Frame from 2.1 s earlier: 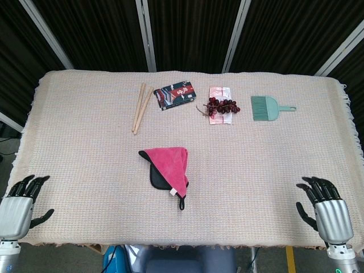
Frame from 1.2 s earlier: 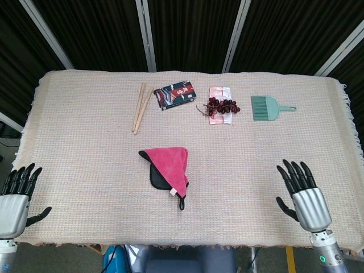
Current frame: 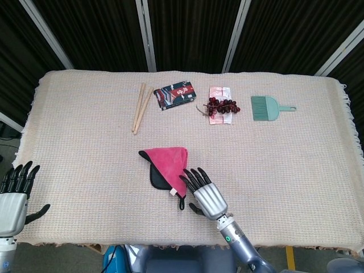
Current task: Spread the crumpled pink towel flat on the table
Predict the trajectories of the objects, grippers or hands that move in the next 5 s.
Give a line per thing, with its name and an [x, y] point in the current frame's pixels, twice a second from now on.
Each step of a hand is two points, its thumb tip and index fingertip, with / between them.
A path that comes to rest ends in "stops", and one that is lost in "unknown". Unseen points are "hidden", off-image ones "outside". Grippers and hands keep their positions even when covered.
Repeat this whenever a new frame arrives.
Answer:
pink towel with black trim: [168, 169] [168, 169] [168, 168] [168, 167] [169, 167] [169, 167] [170, 165] [172, 154] stops
left hand: [49, 205]/[39, 165] [51, 204]/[40, 165] [52, 205]/[42, 165] [52, 205]/[43, 166] [54, 205]/[45, 167] [53, 206]/[44, 167] [57, 200]/[47, 161] [78, 181]/[68, 143] [95, 155]/[86, 122] [116, 150]/[112, 129] [140, 155]/[138, 136]
right hand: [189, 204]/[179, 176] [180, 200]/[172, 172] [181, 192]/[175, 164] [182, 184]/[184, 178] [183, 183]/[185, 180] [180, 179]/[184, 176] [183, 148]/[181, 139] [179, 131]/[176, 122] [175, 126]/[172, 118] [175, 128]/[172, 120] [176, 130]/[173, 122]

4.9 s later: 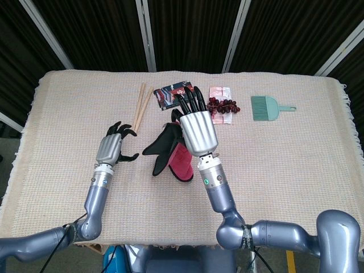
pink towel with black trim: [173, 152] [173, 152] [173, 153] [173, 154] [173, 154] [173, 154] [173, 154] [172, 155] [166, 146] [180, 135] [190, 128]
left hand: [139, 154]/[136, 135] [146, 159]/[144, 140] [150, 164]/[148, 144] [147, 163]/[145, 146] [156, 163]/[152, 148] [152, 156]/[148, 152] [154, 154]/[150, 154] [148, 156]/[144, 154] [145, 138]/[141, 135] [152, 124]/[148, 121] [162, 117]/[159, 113]
right hand: [176, 130]/[173, 122] [175, 131]/[172, 123] [173, 133]/[171, 125] [172, 135]/[169, 127] [173, 134]/[171, 126] [174, 134]/[172, 126] [176, 135]/[173, 127] [179, 135]/[176, 126] [188, 134]/[186, 126] [208, 125]/[207, 117] [219, 114]/[219, 105]

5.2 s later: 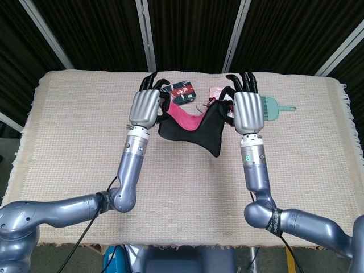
pink towel with black trim: [193, 125] [200, 128] [196, 155] [191, 170] [190, 177] [187, 182] [185, 187] stops
left hand: [167, 116]/[164, 112] [174, 129]/[171, 125] [167, 176]/[164, 173] [158, 204]/[155, 202] [155, 215]/[152, 213] [151, 221]/[150, 213] [150, 231]/[158, 200] [141, 227]/[149, 194] [121, 209]/[122, 173] [110, 201]/[108, 163] [109, 200]/[107, 162]
right hand: [221, 108]/[221, 100] [223, 114]/[224, 106] [230, 153]/[230, 147] [228, 180]/[228, 174] [227, 189]/[227, 184] [223, 196]/[223, 186] [223, 200]/[220, 170] [231, 198]/[226, 172] [225, 195]/[219, 179] [215, 194]/[208, 181] [210, 195]/[206, 185]

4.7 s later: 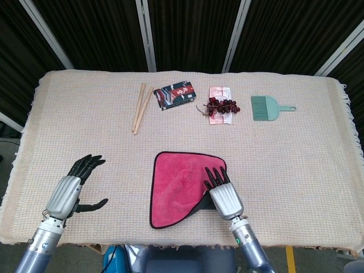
pink towel with black trim: [185, 187] [186, 187] [186, 187] [189, 189] [191, 191] stops
left hand: [108, 200]/[105, 161] [109, 201]/[107, 162] [111, 203]/[110, 164] [112, 204]/[111, 166] [112, 204]/[110, 166] [113, 207]/[112, 168] [119, 209]/[126, 178] [146, 218]/[163, 202] [164, 232]/[182, 221] [162, 237]/[179, 226] [156, 241]/[173, 230]
right hand: [212, 195]/[204, 181] [210, 196]/[208, 188] [215, 205]/[216, 196] [225, 217]/[223, 208] [229, 222]/[218, 199] [247, 212]/[238, 184] [267, 206]/[262, 178] [271, 205]/[270, 177] [272, 205]/[271, 176] [270, 206]/[269, 177] [269, 207]/[268, 178]

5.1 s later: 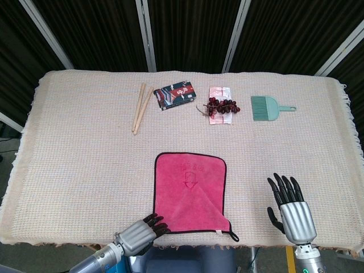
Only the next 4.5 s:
left hand: [154, 242]/[171, 231] [148, 244]/[165, 233] [148, 242]/[168, 224] [152, 224]/[172, 199] [151, 198]/[168, 180] [150, 186]/[164, 170] [151, 184]/[166, 168] [149, 182]/[163, 166] [143, 181]/[158, 164] [145, 183]/[160, 163]

